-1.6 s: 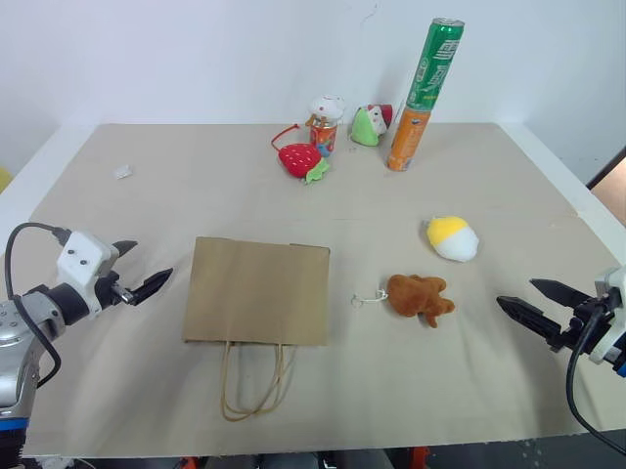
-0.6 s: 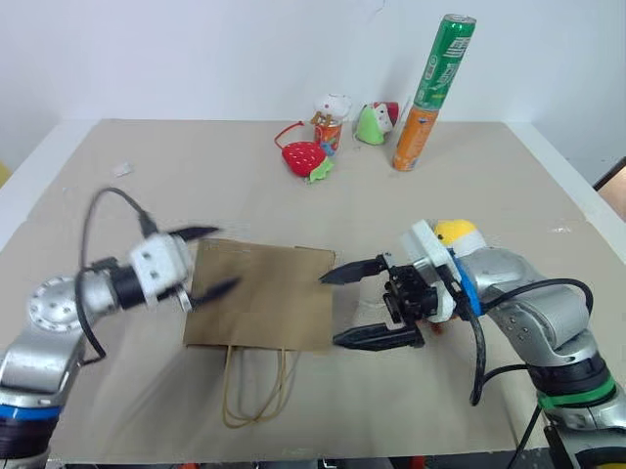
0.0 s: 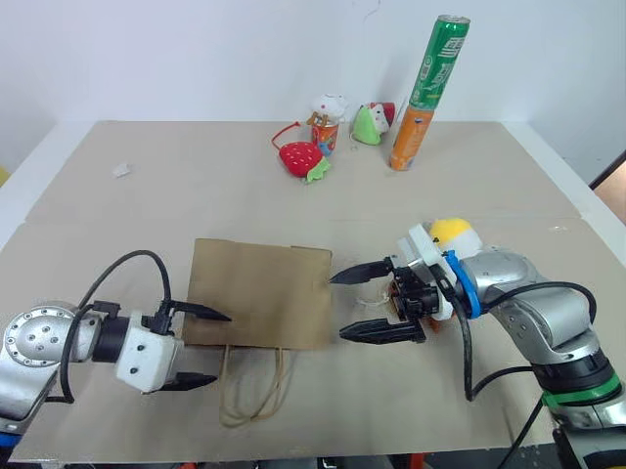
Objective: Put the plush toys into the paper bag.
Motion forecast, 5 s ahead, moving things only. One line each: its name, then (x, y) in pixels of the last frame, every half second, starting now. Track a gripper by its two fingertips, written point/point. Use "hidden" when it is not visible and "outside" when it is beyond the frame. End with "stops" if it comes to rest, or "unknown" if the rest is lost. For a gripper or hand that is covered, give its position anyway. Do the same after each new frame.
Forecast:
brown paper bag: (257, 293) (262, 279) (267, 265) (269, 251) (269, 244) (269, 243) (271, 246) (274, 256) (275, 260) (273, 254) (274, 250)
left gripper: (232, 320)/(218, 378) (252, 296)/(243, 335) (272, 273)/(267, 291) (286, 240)/(285, 245) (283, 214)/(286, 219) (282, 219)/(285, 224) (286, 216)/(289, 221) (291, 199)/(294, 204) (294, 169)/(297, 174) (274, 140)/(277, 145) (274, 162)/(277, 167)
right gripper: (330, 281)/(338, 334) (333, 281)/(340, 333) (336, 280)/(342, 332) (332, 275)/(335, 318) (313, 258)/(312, 270) (313, 252)/(312, 257) (308, 253)/(307, 258) (281, 280)/(280, 285) (283, 287)/(282, 292) (282, 285)/(281, 290) (303, 274)/(301, 281)

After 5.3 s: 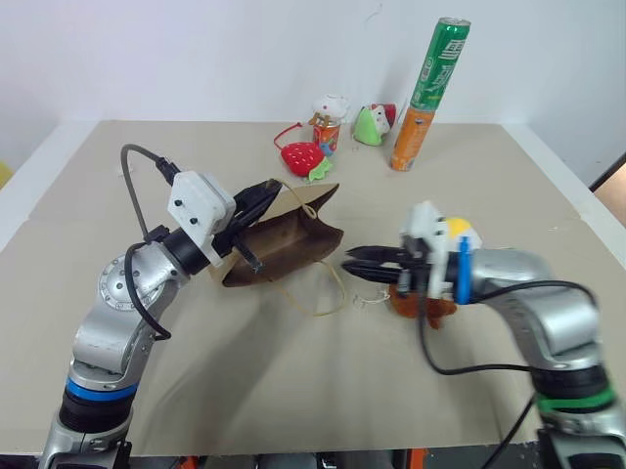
brown plush toy: (420, 298) (420, 298) (404, 272) (301, 234) (285, 240) (287, 241) (290, 242) (289, 240) (289, 240) hidden (290, 239)
yellow and white plush toy: (453, 238) (453, 238) (453, 238) (453, 238) (453, 238) (453, 238) (455, 238) (430, 215) (321, 256) (288, 233) (251, 250)
left gripper: (279, 181)/(282, 186) (283, 188)/(286, 191) (281, 189)/(284, 192) (284, 176)/(287, 180) (287, 174)/(290, 178) (289, 174)/(291, 179) (290, 174)/(293, 179) (291, 174)/(292, 179) (288, 159)/(291, 163) stops
right gripper: (345, 252)/(340, 265) (414, 279)/(405, 315) (401, 261)/(395, 274) (302, 219)/(295, 237) (277, 250)/(275, 255) (398, 231)/(392, 235) (450, 225)/(444, 234) (432, 206)/(426, 211) (325, 237)/(317, 253) (286, 228)/(279, 234) (350, 232)/(342, 274)

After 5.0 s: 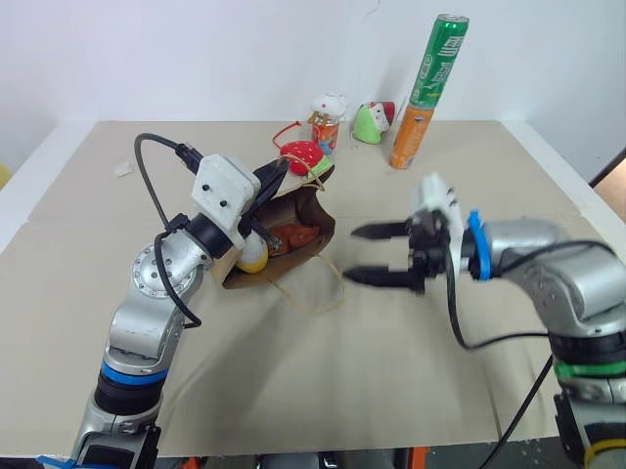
brown paper bag: (275, 232) (276, 234) (278, 236) (292, 234) (311, 231) (322, 234) (324, 239) stops
brown plush toy: (290, 239) (290, 241) (291, 242) (309, 235) (332, 227) (344, 229) (344, 238) (345, 239) (345, 239) hidden hidden
yellow and white plush toy: (251, 250) (252, 252) (253, 253) (267, 251) (285, 250) (303, 255) (313, 259) (315, 258) (315, 258) hidden hidden
left gripper: (287, 158)/(290, 162) (288, 159)/(291, 163) (290, 160)/(292, 164) (291, 154)/(294, 159) (292, 148)/(295, 153) (295, 154)/(297, 159) (288, 158)/(312, 183) (283, 155)/(323, 196) (276, 164)/(313, 207) (274, 195)/(306, 240) (272, 227)/(299, 273)
right gripper: (350, 232)/(342, 274) (343, 247)/(335, 280) (336, 262)/(327, 286) (355, 239)/(347, 264) (371, 217)/(367, 231) (372, 211)/(370, 217) (378, 192)/(366, 219) (416, 163)/(395, 200) (424, 171)/(406, 200) (367, 222)/(358, 239) (310, 273)/(309, 278)

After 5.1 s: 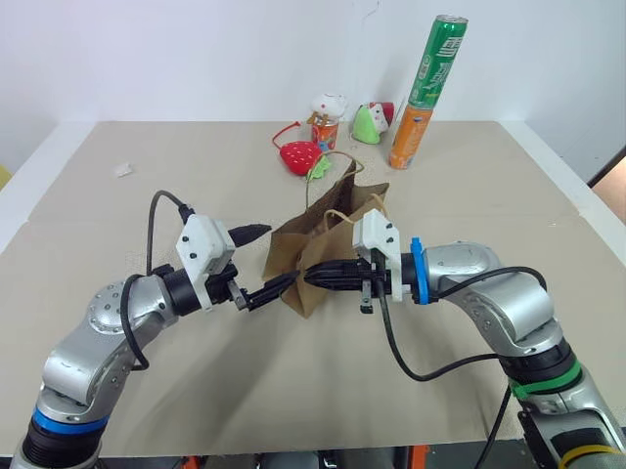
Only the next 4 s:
brown paper bag: (323, 239) (322, 240) (323, 238) (328, 241) (329, 245) (329, 248) (334, 278) (337, 323) (336, 328)
left gripper: (272, 228)/(300, 272) (273, 231)/(304, 273) (279, 220)/(311, 258) (295, 239)/(299, 245) (294, 242)/(297, 247) (293, 244)/(295, 249) (287, 261)/(290, 267) (279, 289)/(282, 296) (274, 263)/(274, 300)
right gripper: (305, 272)/(304, 278) (302, 268)/(301, 274) (303, 268)/(302, 273) (305, 267)/(304, 272) (341, 241)/(337, 263) (377, 214)/(369, 255) (408, 201)/(402, 248) (440, 190)/(439, 240) (428, 207)/(434, 259)

